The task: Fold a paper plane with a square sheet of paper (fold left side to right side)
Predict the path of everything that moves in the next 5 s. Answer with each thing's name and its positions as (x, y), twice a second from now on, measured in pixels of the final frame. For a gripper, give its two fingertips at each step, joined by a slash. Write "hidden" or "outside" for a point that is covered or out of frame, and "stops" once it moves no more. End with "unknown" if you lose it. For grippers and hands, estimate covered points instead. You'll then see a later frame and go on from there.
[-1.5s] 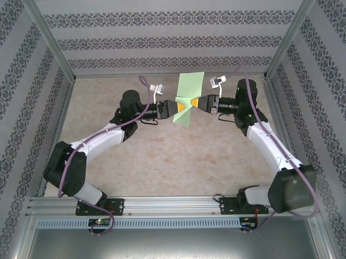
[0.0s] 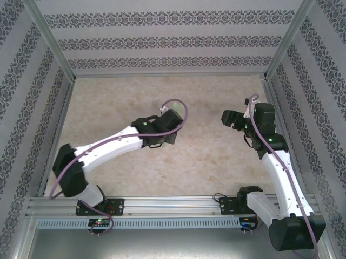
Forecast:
light green paper sheet: (174, 124) (173, 131) (173, 137) (173, 143) stops
robot's left gripper: (168, 131)/(169, 132) (160, 144)/(161, 144) (172, 150)/(173, 150) (176, 145)/(184, 147) (162, 135)/(173, 134) (158, 143)/(167, 139) (159, 144)/(167, 140) (158, 144)/(167, 140) (159, 145)/(167, 142) (160, 146)/(169, 143) (163, 147)/(167, 146)
robot's right gripper: (225, 114)/(240, 117) (229, 115)/(247, 119) (227, 117)/(245, 121) (221, 121)/(236, 124) (198, 130)/(205, 132) (177, 124)/(183, 126) (177, 127)/(182, 128) (177, 121)/(182, 122) (174, 127)/(180, 128) stops

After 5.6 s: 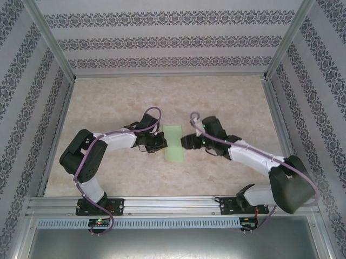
robot's left gripper: (166, 147)/(166, 147) (167, 147)/(167, 147) (167, 147)/(167, 147) (165, 148)/(168, 146) (158, 137)/(162, 136) (173, 133)/(174, 133) (173, 135)/(174, 135) stops
robot's right gripper: (182, 140)/(191, 137) (172, 167)/(181, 155) (166, 163)/(171, 153) (168, 158)/(168, 158) (169, 156)/(169, 156) (170, 155)/(171, 155) (175, 150)/(176, 150) (178, 147)/(179, 147) stops

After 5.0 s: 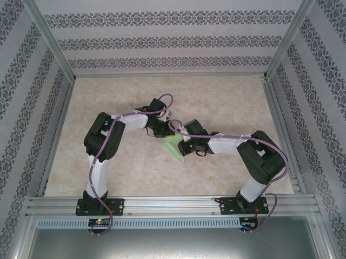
robot's left gripper: (173, 136)/(174, 135) (174, 128)/(178, 127) (164, 130)/(166, 130) (176, 143)/(177, 142) (172, 148)/(173, 148) stops
robot's right gripper: (180, 148)/(180, 147) (180, 148)/(181, 148) (180, 148)/(180, 148) (180, 148)/(180, 148) (180, 148)/(180, 148) (179, 148)/(179, 148) (178, 141)/(180, 140) (176, 157)/(178, 157) (176, 160)/(178, 160) (177, 162)/(178, 162) (178, 163)/(178, 163)

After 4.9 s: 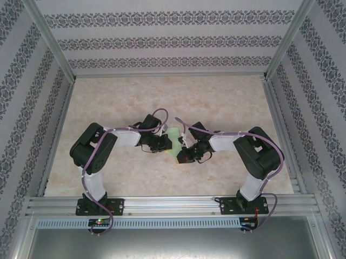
robot's left gripper: (171, 149)/(172, 149) (172, 143)/(174, 143) (177, 150)/(178, 150) (174, 154)/(175, 154) (173, 154)/(174, 153) (166, 150)/(167, 150) (156, 146)/(157, 145) (171, 147)/(172, 147) stops
robot's right gripper: (177, 163)/(178, 163) (178, 163)/(178, 163) (178, 163)/(178, 163) (178, 163)/(178, 163) (178, 163)/(178, 163) (178, 163)/(178, 163) (178, 163)/(178, 163) (178, 163)/(178, 163) (181, 163)/(182, 163) (176, 157)/(176, 157) (174, 157)/(174, 157)

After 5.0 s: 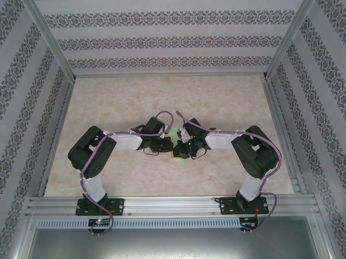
robot's left gripper: (172, 149)/(172, 149) (172, 149)/(172, 149) (172, 149)/(172, 149) (172, 149)/(172, 149) (172, 149)/(172, 149) (168, 144)/(174, 144) (152, 149)/(161, 145) (154, 149)/(163, 145) (157, 148)/(165, 144) (165, 142)/(169, 139) (166, 141)/(170, 138)
robot's right gripper: (174, 157)/(174, 157) (177, 158)/(177, 158) (188, 163)/(188, 163) (180, 157)/(180, 157) (188, 161)/(188, 161) (188, 152)/(194, 153) (177, 144)/(181, 144) (177, 144)/(179, 144) (180, 143)/(180, 143) (179, 142)/(182, 142) (177, 148)/(185, 144)

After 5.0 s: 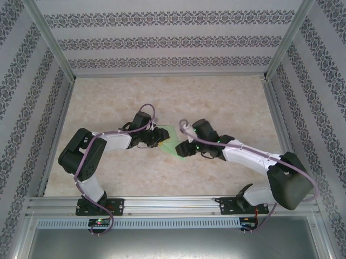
robot's left gripper: (166, 140)/(170, 138) (168, 137)/(170, 136) (169, 137)/(170, 135) (168, 138)/(171, 135) (158, 133)/(165, 128) (159, 141)/(163, 138) (164, 141)/(169, 138) stops
robot's right gripper: (177, 149)/(185, 145) (176, 158)/(184, 153) (176, 155)/(181, 151) (178, 153)/(179, 152) (178, 153)/(178, 153) (175, 153)/(175, 153) (174, 154)/(174, 154) (174, 153)/(175, 153) (174, 153)/(175, 153) (174, 148)/(178, 147) (173, 143)/(177, 143)

